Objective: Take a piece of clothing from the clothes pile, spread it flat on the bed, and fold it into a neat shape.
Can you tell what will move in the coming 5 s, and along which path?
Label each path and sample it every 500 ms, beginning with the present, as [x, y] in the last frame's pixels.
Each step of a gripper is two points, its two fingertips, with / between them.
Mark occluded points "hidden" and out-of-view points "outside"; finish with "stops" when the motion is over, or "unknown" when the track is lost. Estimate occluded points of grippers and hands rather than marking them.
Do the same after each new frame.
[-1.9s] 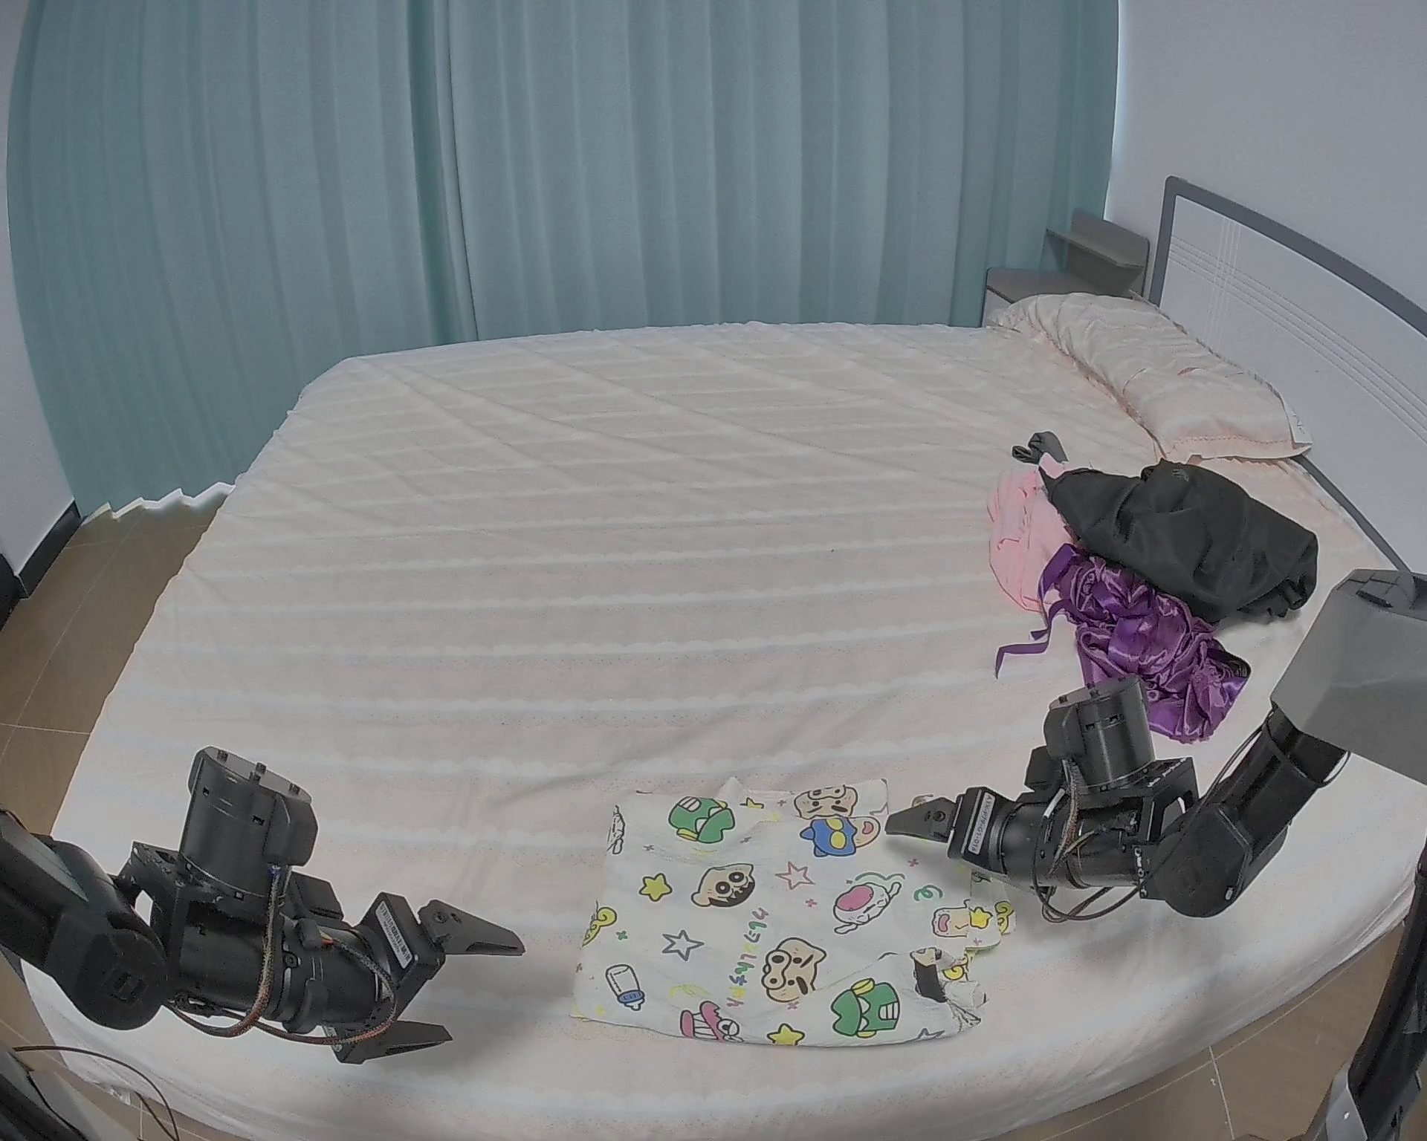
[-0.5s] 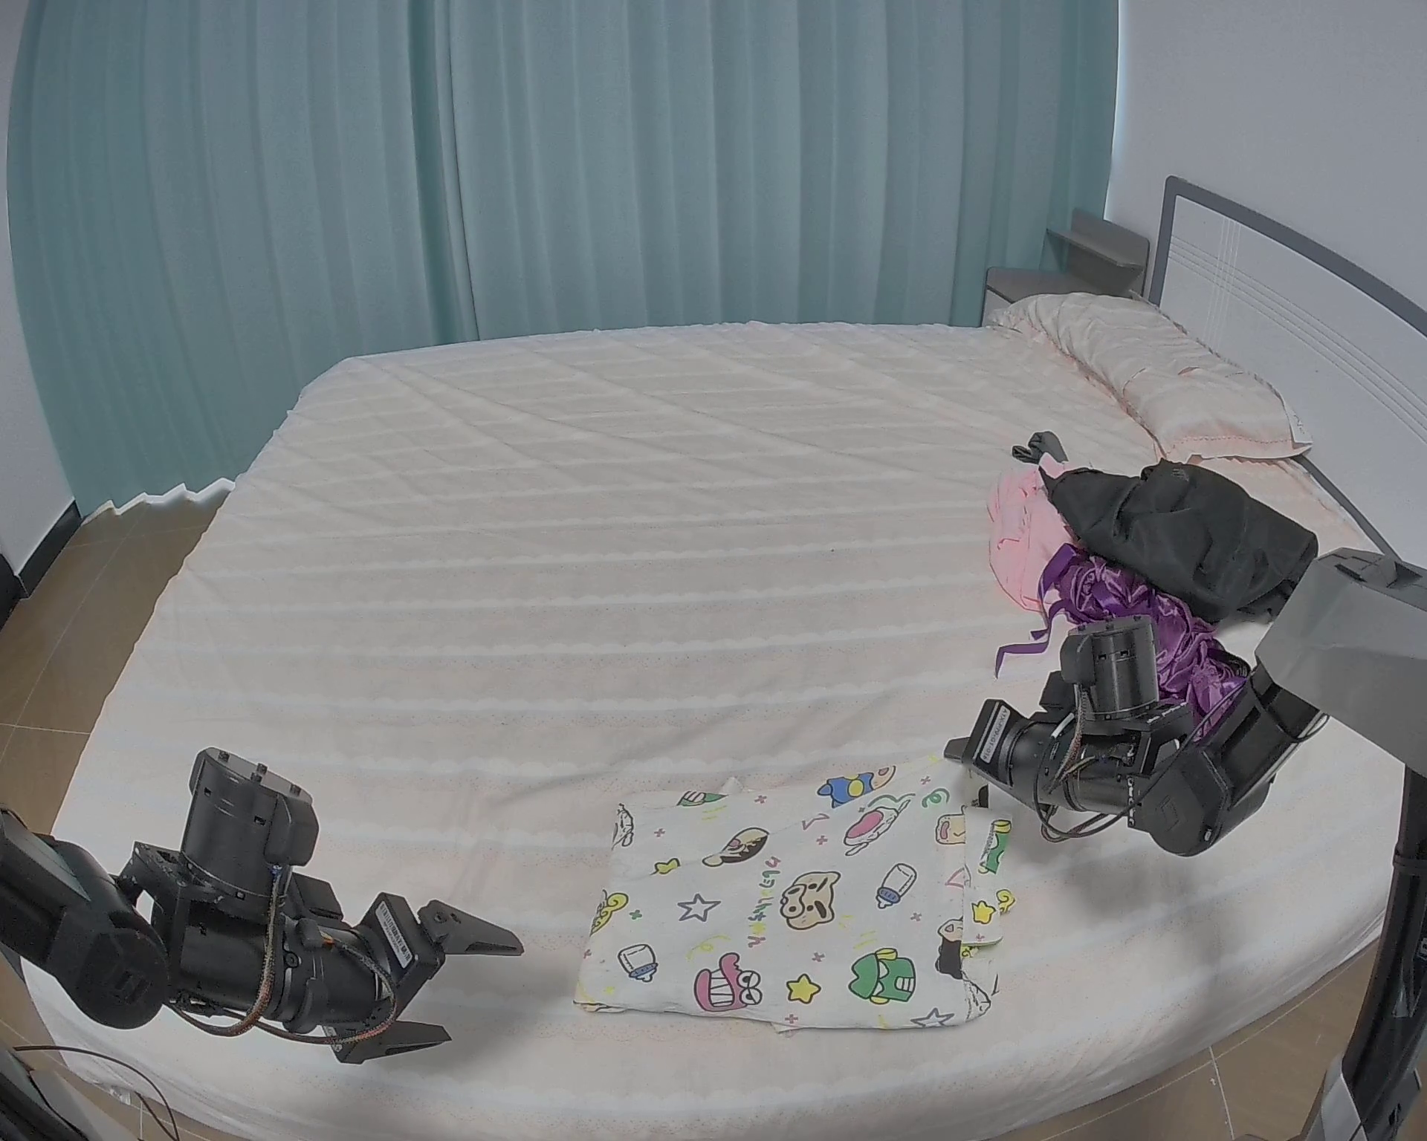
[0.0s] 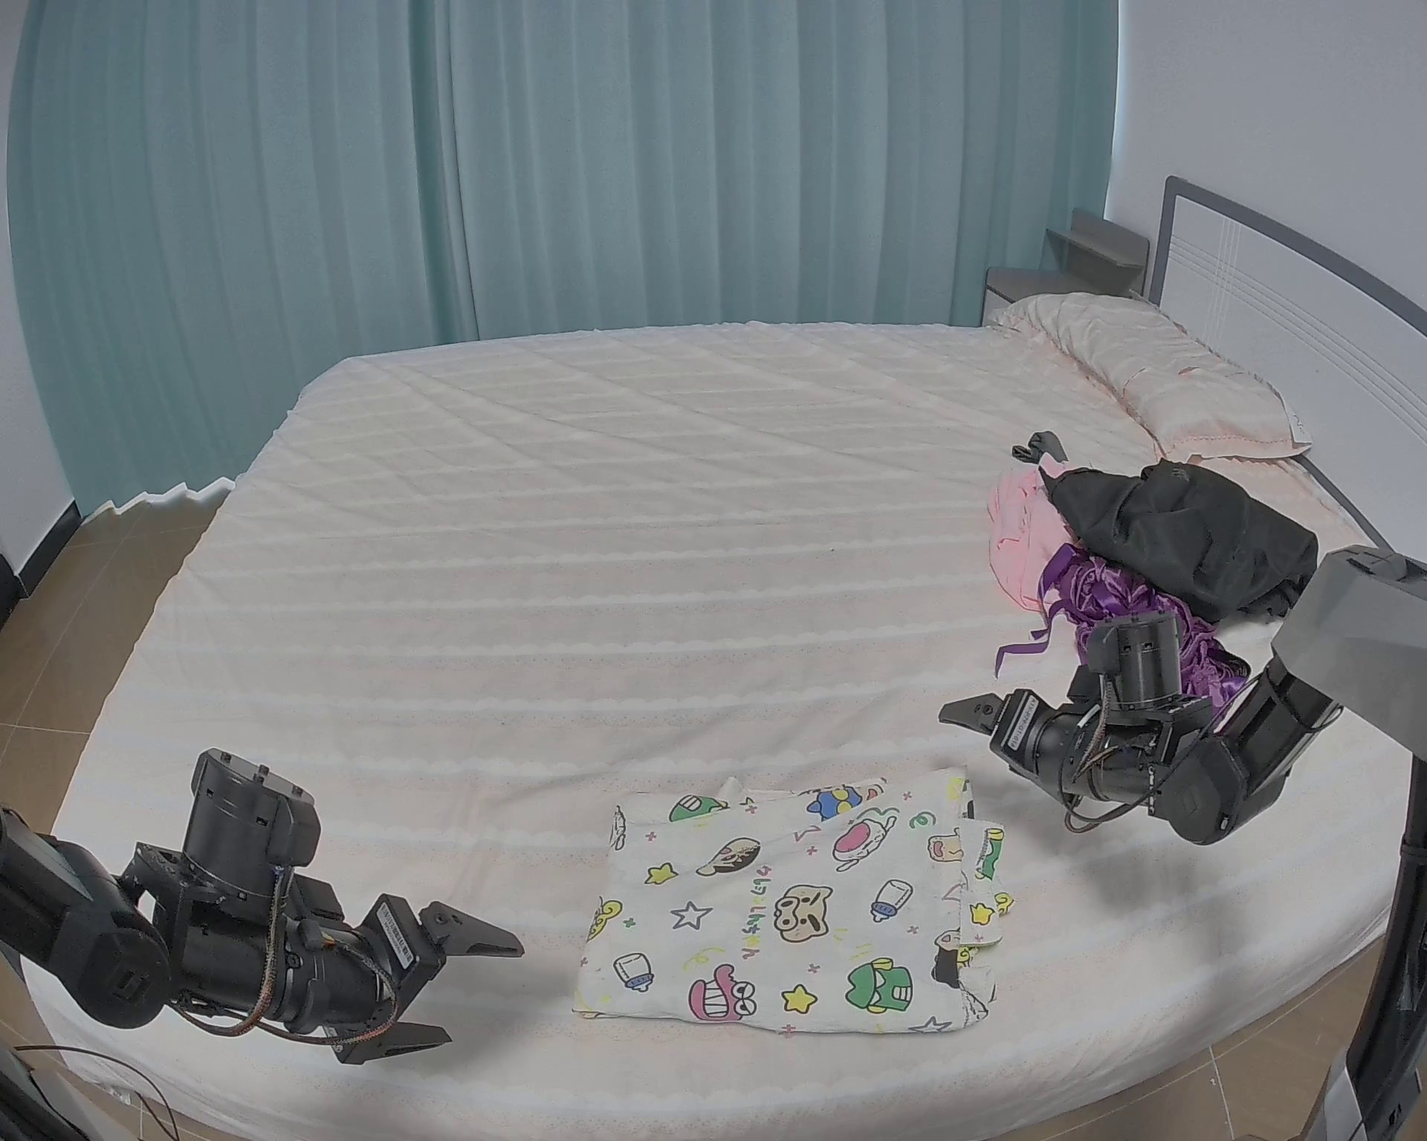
robot's right gripper: [945, 713]/[1012, 764] [920, 788]/[999, 831] [846, 917]/[943, 943] [865, 952]/[962, 975] [900, 986]/[998, 1001] [955, 1004]/[961, 1004] [980, 1005]/[986, 1006] [944, 961]/[1036, 981] [946, 793]/[1029, 837] [913, 768]/[974, 800] [964, 791]/[968, 794]

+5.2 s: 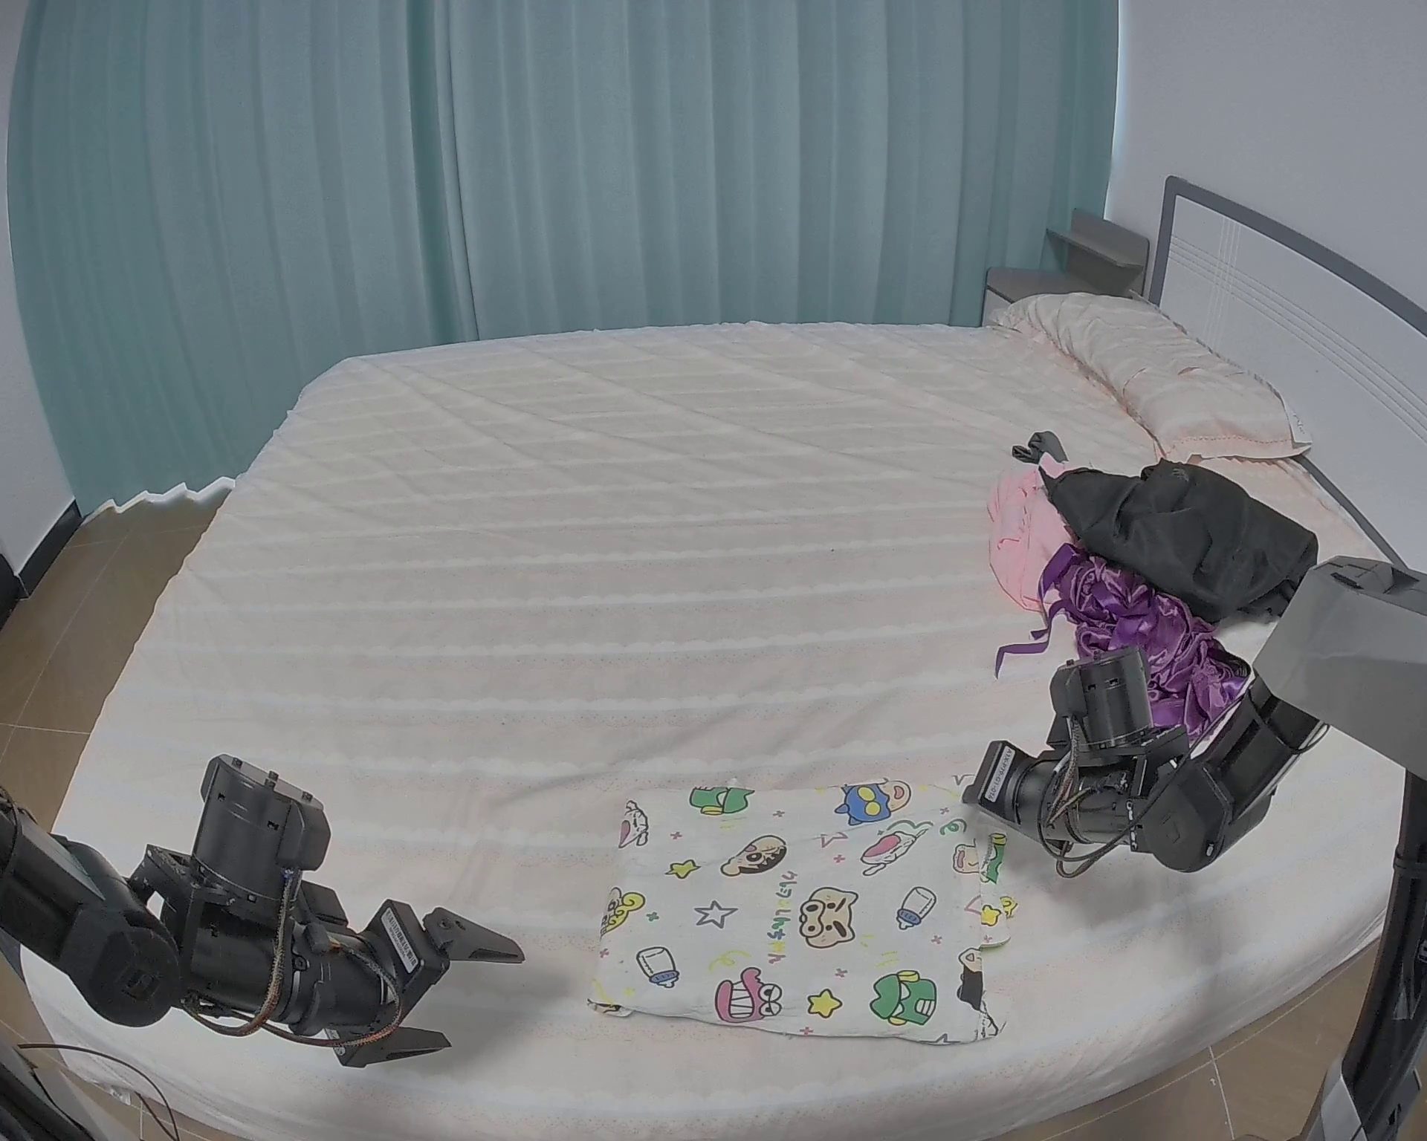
cartoon-print white garment: [805, 907] [798, 911] [795, 913] [788, 915] [771, 922] [754, 929] [754, 928] [754, 927] [767, 924] [780, 924] [787, 922]
robot's left gripper: [445, 1040]/[518, 957] [451, 1015]/[525, 930] [489, 919]/[573, 842] [513, 922]/[599, 849] [513, 917]/[607, 865] [532, 905]/[625, 865] [559, 922]/[653, 885] [624, 907]/[635, 902] [630, 900]/[640, 894] stops
robot's right gripper: [969, 793]/[973, 796] [950, 774]/[1025, 819] [966, 830]/[1044, 869] [968, 854]/[1046, 890] [924, 871]/[1004, 898] [884, 914]/[968, 922] [852, 910]/[935, 916] [878, 922]/[889, 922] [894, 903]/[901, 905] [914, 892]/[920, 894] [924, 881]/[930, 884]

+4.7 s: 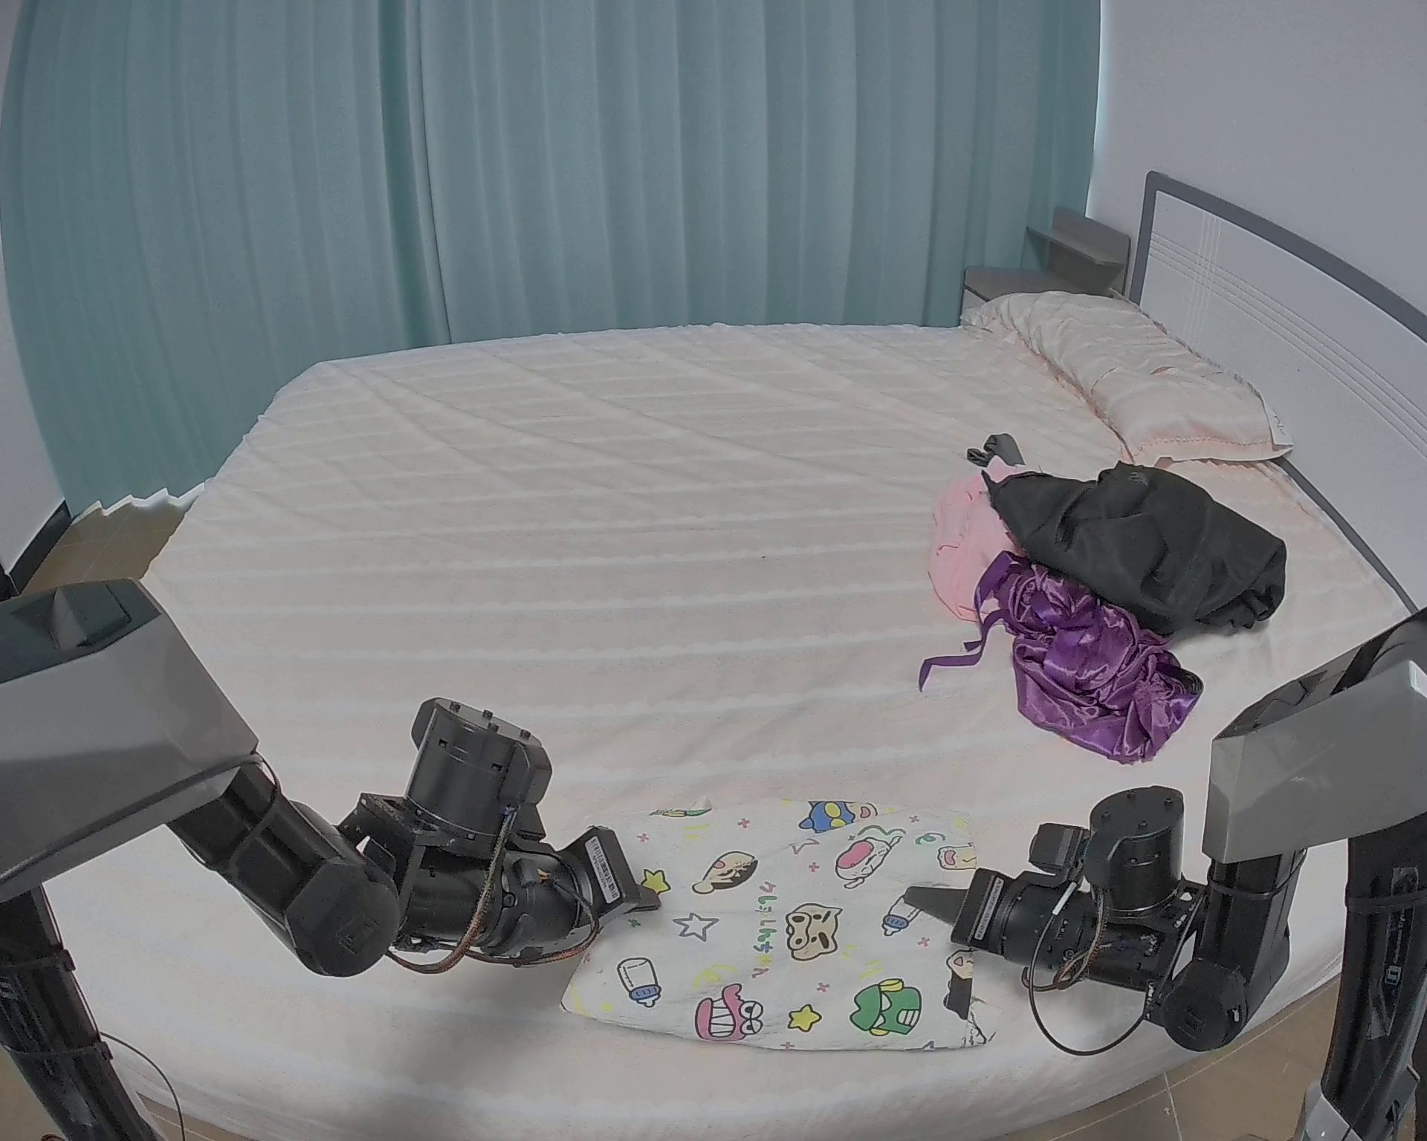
robot's left gripper: [636, 904]/[646, 897] [640, 904]/[650, 897] [638, 909]/[649, 903] [561, 940]/[652, 883] [535, 905]/[623, 841] [536, 901]/[624, 837] [537, 902]/[626, 837] [555, 900]/[643, 828] [602, 957]/[701, 896] stops
robot's right gripper: [919, 887]/[926, 890] [928, 877]/[934, 879] [932, 872]/[938, 875] [916, 870]/[983, 894] [934, 969]/[1011, 956] [937, 1016]/[977, 1006] [976, 1027]/[981, 1025] [941, 1034]/[1021, 1002] [963, 945]/[1040, 923] [933, 827]/[1003, 837] [891, 781]/[963, 800]

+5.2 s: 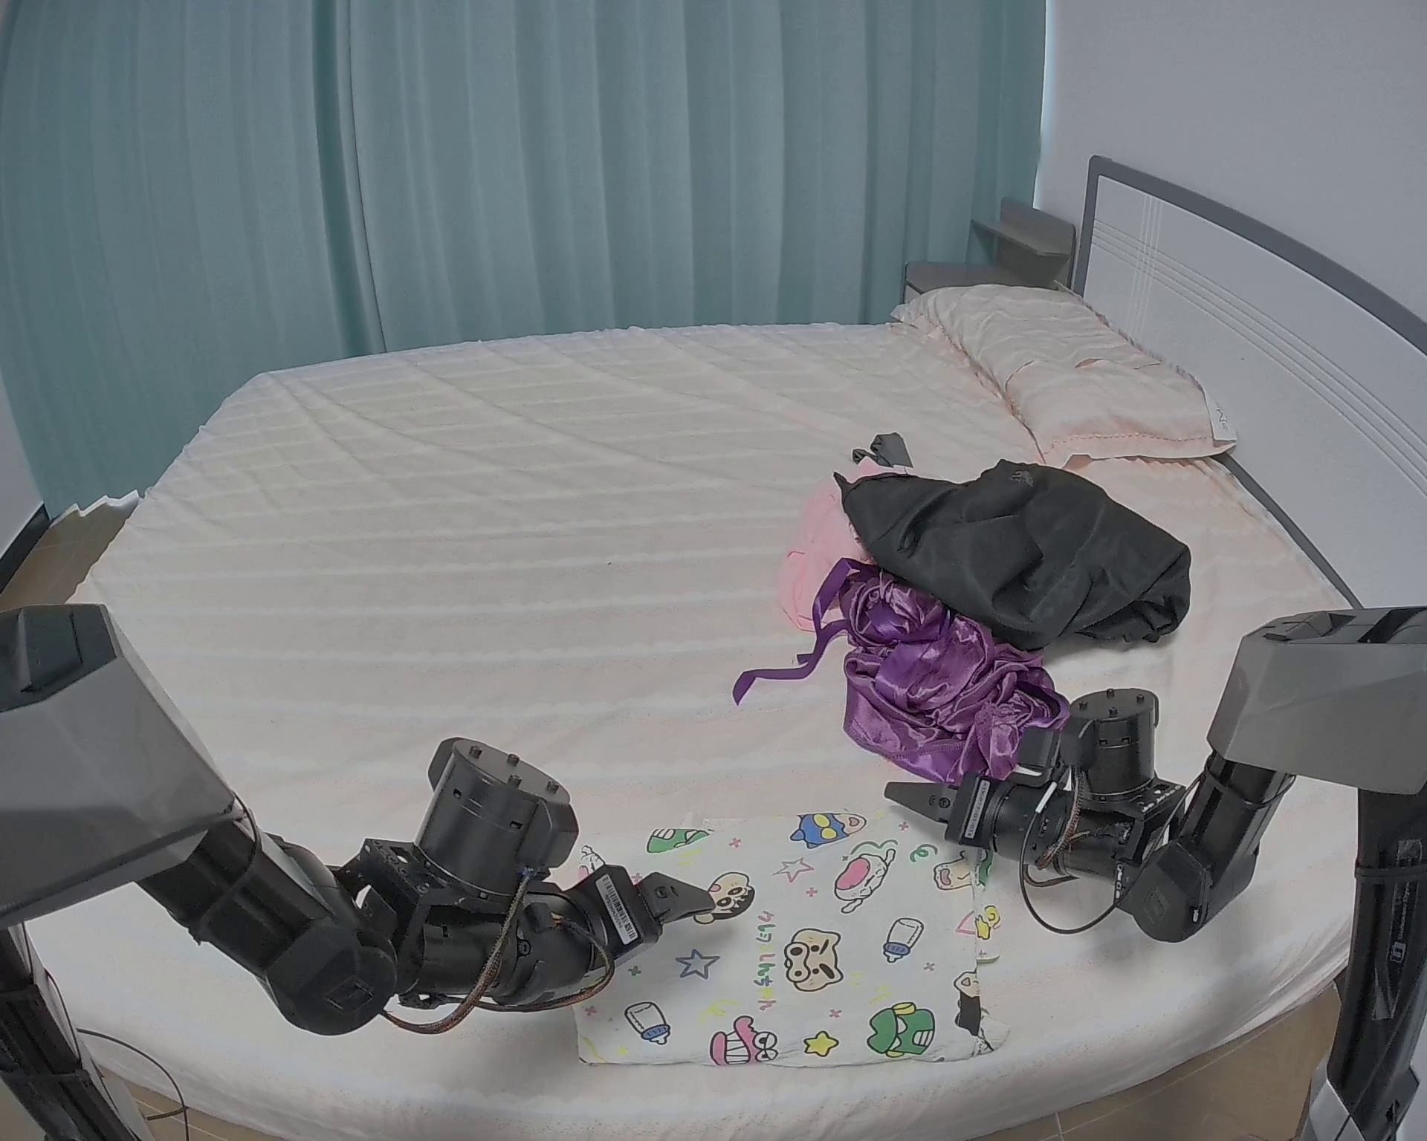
robot's left gripper: [606, 966]/[706, 904] [607, 974]/[707, 913] [609, 980]/[709, 920] [608, 982]/[709, 923] [608, 984]/[708, 924] [609, 982]/[709, 923] [609, 982]/[709, 922] [607, 981]/[707, 921] [526, 862]/[625, 791] [262, 757]/[350, 682] [66, 786]/[143, 743]
robot's right gripper: [892, 786]/[952, 802] [939, 794]/[943, 795] [928, 781]/[963, 796] [932, 788]/[997, 815] [917, 860]/[982, 877] [915, 879]/[972, 893] [960, 901]/[963, 902] [953, 899]/[989, 906] [1016, 810]/[1079, 829] [1163, 778]/[1221, 790] [1284, 903]/[1337, 876]

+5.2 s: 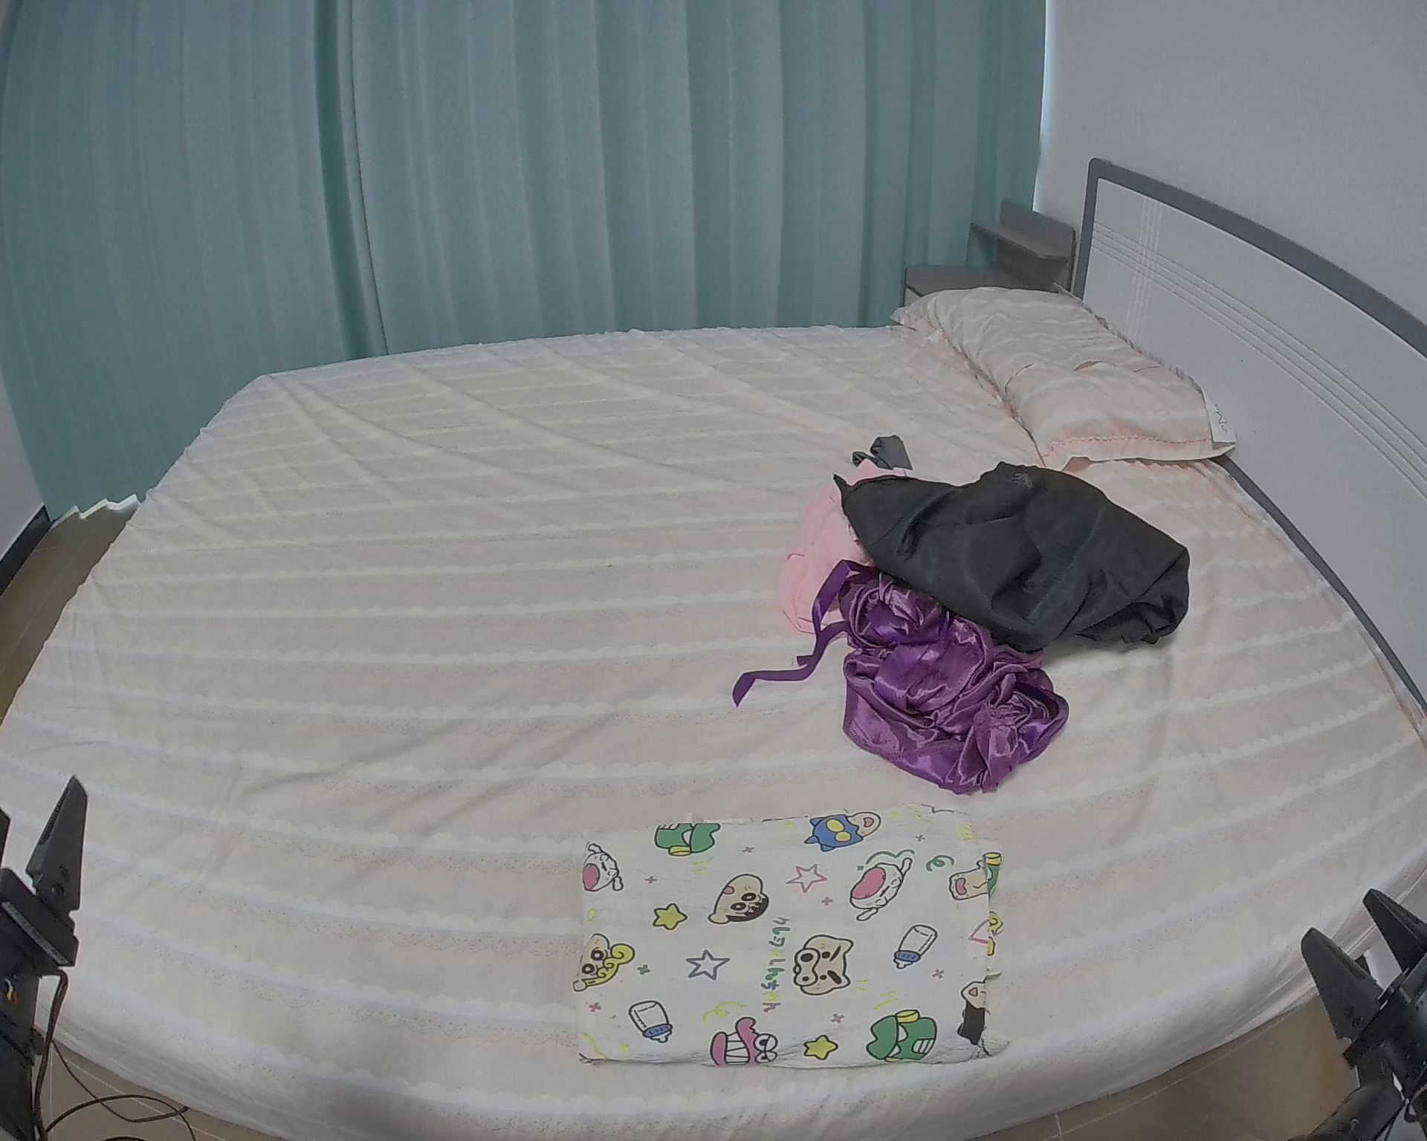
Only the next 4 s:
robot's left gripper: [7, 814]/[81, 786] outside/[4, 872] outside/[19, 907] [35, 927]/[133, 974] [31, 931]/[121, 965] [22, 928]/[118, 961] [57, 948]/[153, 989] [52, 947]/[148, 987] unknown
robot's right gripper: [1311, 928]/[1367, 893] [1333, 960]/[1412, 901] [1332, 971]/[1417, 897] [1322, 985]/[1400, 913] [1326, 978]/[1408, 910] [1337, 965]/[1412, 912] stops

